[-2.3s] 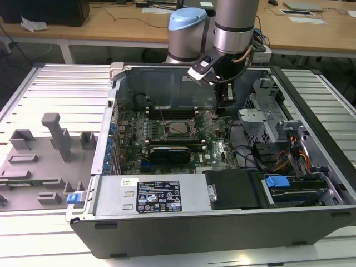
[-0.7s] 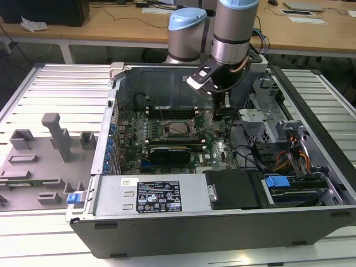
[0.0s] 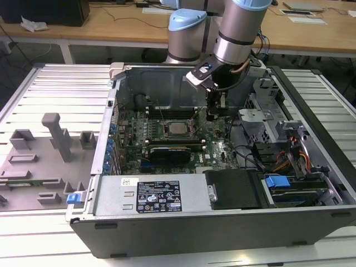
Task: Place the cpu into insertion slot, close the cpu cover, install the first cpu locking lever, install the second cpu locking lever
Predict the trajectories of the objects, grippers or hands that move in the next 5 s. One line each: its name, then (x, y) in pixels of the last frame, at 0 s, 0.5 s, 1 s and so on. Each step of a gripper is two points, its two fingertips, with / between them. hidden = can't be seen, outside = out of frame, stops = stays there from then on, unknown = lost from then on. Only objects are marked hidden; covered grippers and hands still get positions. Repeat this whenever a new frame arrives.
metal CPU socket cover: (198, 121) (196, 120) (194, 120) (192, 120) (189, 121) (183, 124) (180, 127) stops
gripper: (208, 120)/(208, 120) (208, 120)/(208, 120) (205, 120)/(205, 120) (200, 120)/(200, 120) (196, 120)/(196, 120) (194, 120)/(194, 120) (192, 120)/(192, 120) (190, 120)/(190, 120) (189, 121)/(189, 120) (187, 121)/(187, 121) (183, 124)/(183, 124)

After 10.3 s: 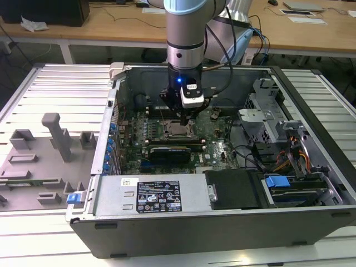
gripper: (184, 124)/(184, 124) (185, 124)/(184, 124) (185, 123)/(185, 123) (185, 123)/(185, 123) (185, 123)/(185, 123) (183, 123)/(182, 123) (181, 123)/(181, 123) (180, 125)/(180, 125) (174, 126)/(174, 126) (169, 126)/(169, 126) (169, 128)/(168, 128)

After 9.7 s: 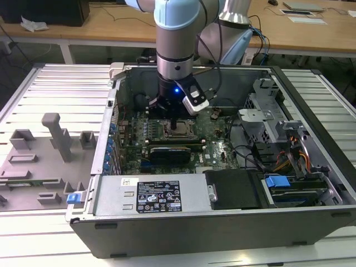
gripper: (174, 127)/(174, 127) (177, 126)/(176, 126) (177, 123)/(177, 123) (178, 119)/(177, 119) (178, 119)/(177, 119) (178, 119)/(177, 119) (178, 119)/(178, 119) (178, 119)/(178, 119) (177, 119)/(176, 119) (173, 119)/(172, 119) (171, 119)/(170, 119)

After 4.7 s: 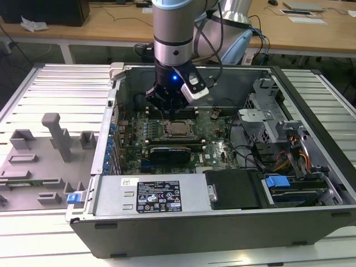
gripper: (172, 119)/(171, 119) (170, 119)/(169, 119) (167, 119)/(166, 119) (164, 119)/(164, 119) (161, 119)/(161, 119) (158, 117)/(158, 117) (156, 115)/(156, 115) (155, 112)/(155, 112) (155, 109)/(154, 109) (155, 109)/(155, 109) (158, 109)/(157, 109)

